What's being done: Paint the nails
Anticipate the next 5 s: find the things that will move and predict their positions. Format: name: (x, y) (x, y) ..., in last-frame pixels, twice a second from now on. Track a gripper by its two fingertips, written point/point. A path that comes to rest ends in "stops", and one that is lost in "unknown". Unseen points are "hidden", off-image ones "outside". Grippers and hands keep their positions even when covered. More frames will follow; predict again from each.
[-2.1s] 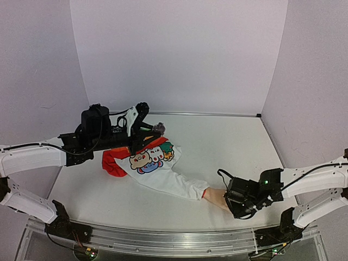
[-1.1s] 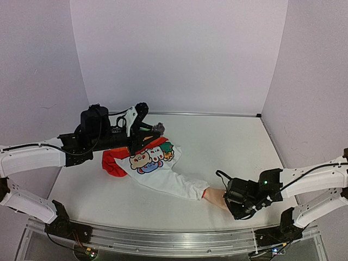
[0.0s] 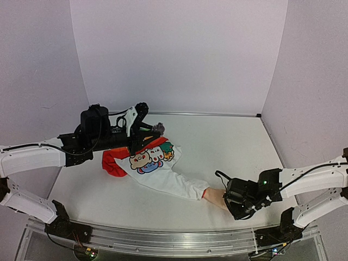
nail polish bottle: (158, 129) (158, 129) (158, 129) (158, 129) (157, 128) (157, 127) (157, 127) (155, 130) (156, 141) stops
white brush cap: hidden hidden hidden hidden hidden hidden (224, 145) (200, 121) (170, 118) (165, 124) (162, 127)
left gripper: (158, 128)/(160, 134) (157, 128)/(160, 134) (157, 128)/(160, 134) (157, 127)/(160, 134) (157, 127)/(159, 133) (157, 126)/(159, 133) (157, 126)/(159, 132) (154, 128)/(157, 135) (156, 138)/(158, 146) stops
right gripper: (231, 210)/(234, 208) (231, 210)/(234, 208) (231, 210)/(234, 208) (232, 210)/(235, 208) (233, 210)/(236, 207) (230, 187)/(232, 185) (224, 153)/(227, 151) (199, 120)/(202, 118) (170, 116)/(172, 114) (164, 122)/(166, 120) (161, 125)/(164, 123)

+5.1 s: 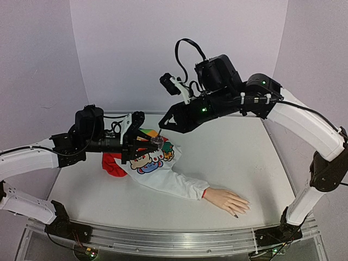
nail polish bottle: (157, 142) (157, 142) (157, 142) (157, 143) (156, 143) (155, 142) hidden hidden (152, 134) (155, 145) (157, 154)
white brush cap: (162, 127) (162, 128) (161, 128) (160, 130) (159, 133) (157, 136) hidden hidden (153, 127) (156, 138) (158, 147)
left gripper: (157, 140)/(158, 147) (157, 140)/(158, 147) (157, 140)/(158, 147) (156, 140)/(158, 147) (156, 140)/(158, 148) (154, 139)/(157, 147) (151, 132)/(155, 138) (150, 128)/(154, 133) (150, 131)/(154, 138) (153, 142)/(156, 150) (156, 150)/(157, 160)
right gripper: (160, 126)/(163, 123) (161, 127)/(163, 125) (160, 127)/(162, 125) (159, 128)/(162, 126) (158, 132)/(161, 130) (156, 134)/(159, 132) (151, 127)/(156, 125) (165, 121)/(162, 115) (174, 124)/(165, 115) (164, 135)/(160, 126) (156, 144)/(155, 135)

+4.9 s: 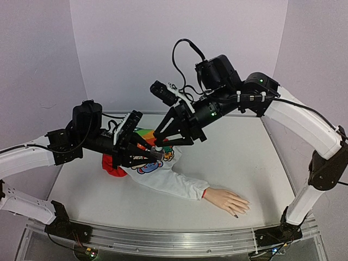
nail polish bottle: (157, 154) (157, 154) hidden hidden (149, 133) (154, 150) (154, 153) (154, 144) (150, 124) (148, 133) (153, 146)
white brush cap: (158, 147) (158, 147) hidden hidden (150, 125) (156, 141) (156, 144) (156, 145) hidden (149, 125) (153, 137)
left gripper: (156, 150)/(157, 160) (155, 148)/(157, 158) (153, 136)/(156, 143) (151, 126)/(154, 131) (147, 131)/(151, 137) (153, 146)/(154, 156) (153, 149)/(154, 159) (153, 141)/(155, 149) (151, 122)/(155, 128) (147, 131)/(151, 137) (151, 143)/(154, 152)
right gripper: (156, 144)/(155, 134) (155, 140)/(155, 135) (153, 129)/(155, 126) (153, 119)/(157, 118) (166, 122)/(166, 117) (159, 144)/(158, 132) (155, 142)/(154, 134) (153, 132)/(153, 128) (153, 117)/(154, 113) (153, 128)/(151, 120) (153, 142)/(154, 130)

